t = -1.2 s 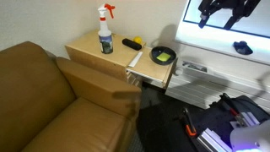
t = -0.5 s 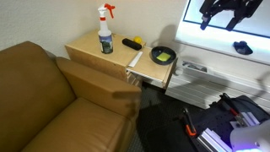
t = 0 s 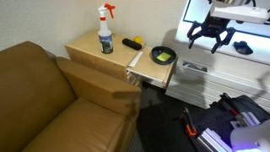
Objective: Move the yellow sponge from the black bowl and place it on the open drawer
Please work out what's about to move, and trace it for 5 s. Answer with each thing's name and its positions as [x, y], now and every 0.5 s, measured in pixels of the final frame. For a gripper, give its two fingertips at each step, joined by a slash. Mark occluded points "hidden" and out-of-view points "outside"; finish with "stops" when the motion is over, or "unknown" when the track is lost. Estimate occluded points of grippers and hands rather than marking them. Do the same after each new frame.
gripper: [210, 52]/[190, 48] [200, 63]/[182, 56] [190, 55]/[177, 47] [181, 49]/[171, 41] [170, 54]/[160, 46] [174, 58]/[165, 51] [174, 58]/[165, 52] [170, 60]/[161, 53] [166, 61]/[160, 56] [164, 58]/[162, 56] [168, 54]/[167, 53]

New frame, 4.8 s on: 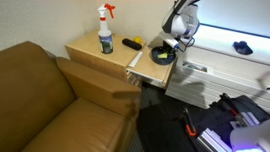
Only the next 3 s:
yellow sponge: [163, 55] [164, 50] [158, 52] [152, 60] [152, 63] [147, 62] [146, 67]
gripper: [166, 56]/[165, 55] [167, 50]/[166, 49] [159, 54]/[157, 52] [151, 64]/[149, 62] [154, 64]/[152, 63] [148, 62]/[146, 61] [148, 67]/[144, 64]

